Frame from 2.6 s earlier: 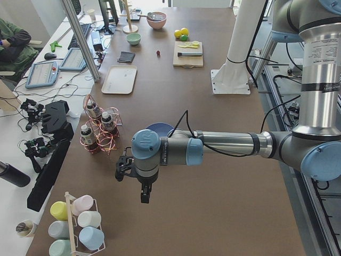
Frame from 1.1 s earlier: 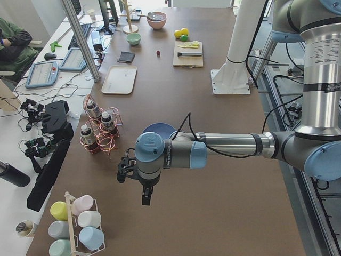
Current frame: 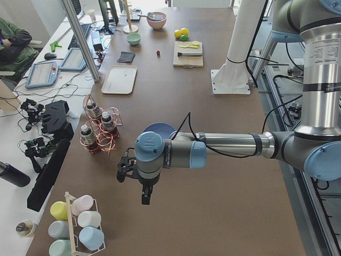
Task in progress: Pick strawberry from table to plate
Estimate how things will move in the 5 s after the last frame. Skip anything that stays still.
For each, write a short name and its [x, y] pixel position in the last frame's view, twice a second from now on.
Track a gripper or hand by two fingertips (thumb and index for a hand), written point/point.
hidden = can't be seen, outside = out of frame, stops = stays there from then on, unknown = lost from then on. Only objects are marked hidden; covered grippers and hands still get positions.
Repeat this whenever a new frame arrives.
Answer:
blue plate: [160, 139] [160, 139] [160, 139] [160, 139] [160, 139] [160, 139] [160, 139] [160, 139] [160, 139] [160, 136] [160, 126]
hand on the left: [9, 42]/[11, 44] [11, 41]/[12, 43] [12, 40]/[14, 42] [14, 39]/[16, 41] [13, 38]/[16, 41] [13, 38]/[15, 40] [18, 38]/[21, 41] [29, 40]/[33, 44] [24, 40]/[28, 45] [20, 40]/[23, 45] [20, 40]/[23, 45]
robot's left gripper: [147, 200]/[150, 178] [144, 198]/[148, 176] [133, 188]/[141, 169] [128, 182]/[136, 163] [127, 174]/[136, 156] [133, 165]/[140, 148] [146, 161]/[150, 146] [152, 160]/[156, 146] [155, 158]/[159, 147] [157, 156]/[158, 151] [161, 151]/[161, 150]
robot's right gripper: [167, 4]/[168, 1] [167, 4]/[168, 1] [166, 4]/[167, 0] [165, 3]/[166, 0] [164, 8]/[164, 5] [162, 11]/[162, 9] [160, 14]/[160, 11] stops

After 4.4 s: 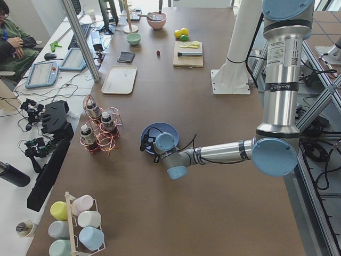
blue plate: [160, 139] [160, 128] [160, 117] [159, 102] [162, 83] [168, 72] [172, 73] [175, 74] [175, 75] stops
robot's left gripper: [156, 157]/[159, 149] [160, 153]/[160, 151] [159, 138]/[159, 137] [154, 118]/[154, 117] [160, 97]/[160, 96] [172, 79]/[172, 79] [175, 83]/[175, 82] [175, 85]/[175, 85] [174, 88]/[174, 83] [174, 91]/[174, 80] [174, 89]/[174, 77]
robot's right gripper: [160, 14]/[161, 12] [160, 14]/[161, 12] [160, 14]/[161, 11] [159, 16]/[160, 13] [158, 23]/[159, 20] [158, 29]/[159, 25] [158, 38]/[160, 34] [160, 45]/[161, 40] [161, 47]/[162, 43] [157, 51]/[158, 46] [157, 54]/[158, 48]

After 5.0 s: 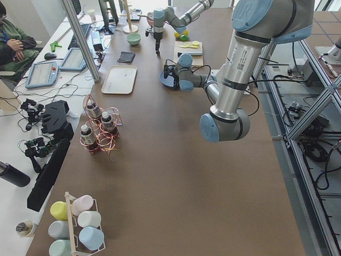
red strawberry: [158, 53] [157, 53] [155, 52] [159, 57] [164, 63] [169, 69] [174, 75] [175, 77] stops
robot's left gripper: [174, 89]/[174, 77] [174, 89]/[174, 78] [173, 88]/[173, 77] [160, 97]/[163, 85] [145, 112]/[152, 101] [136, 125]/[143, 114] [135, 134]/[143, 121] [133, 137]/[141, 124] [135, 141]/[142, 128] [134, 159]/[144, 146] [134, 180]/[145, 164]
robot's right gripper: [157, 54]/[158, 48] [158, 56]/[158, 51] [156, 54]/[156, 52] [157, 55]/[157, 54] [164, 66]/[164, 64] [172, 74]/[171, 72] [173, 77]/[173, 75] [176, 79]/[175, 76] [174, 76]/[174, 70] [169, 61]/[169, 55] [162, 40]/[162, 34]

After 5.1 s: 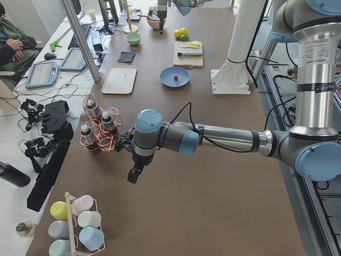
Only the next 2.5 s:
robot's right gripper: [161, 34]/[162, 29] [161, 13]/[162, 8] [164, 7]/[164, 3] [166, 5]/[166, 1] stops

